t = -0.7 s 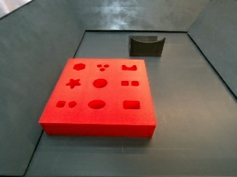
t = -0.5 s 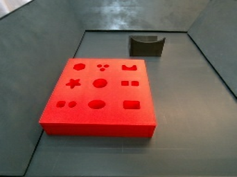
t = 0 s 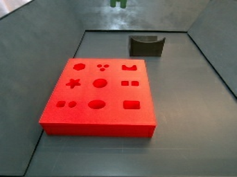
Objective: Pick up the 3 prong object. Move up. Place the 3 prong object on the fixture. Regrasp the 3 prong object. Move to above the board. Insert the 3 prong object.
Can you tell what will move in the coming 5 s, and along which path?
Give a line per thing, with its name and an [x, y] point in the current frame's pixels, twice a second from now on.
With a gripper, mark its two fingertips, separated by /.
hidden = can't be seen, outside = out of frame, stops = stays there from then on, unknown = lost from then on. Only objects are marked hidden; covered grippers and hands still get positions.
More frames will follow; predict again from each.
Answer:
green three-prong peg: [119, 3] [120, 5] [119, 7] [118, 13] [119, 19] [119, 24] [116, 28] [118, 27] [115, 27] [110, 29] [108, 33]
gripper: outside outside outside outside [131, 1]/[118, 2] [126, 19]/[116, 21] [123, 23]/[115, 26] [122, 24]/[115, 26] [123, 12]/[115, 15] [118, 23]/[109, 27] [114, 26]/[105, 30]

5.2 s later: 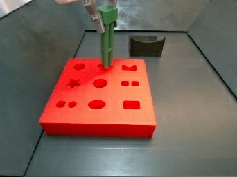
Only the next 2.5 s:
green three-prong peg: [108, 34] [102, 37] [99, 42] [98, 47] [103, 54] [111, 55]
red board with shaped holes: [101, 97] [101, 97] [99, 98] [99, 98] [100, 104] [106, 98]
gripper: [114, 28]/[105, 32] [108, 29]/[98, 34] [105, 35]/[95, 40] [103, 40]/[95, 45] [109, 47]/[99, 53] [116, 47]/[108, 53]

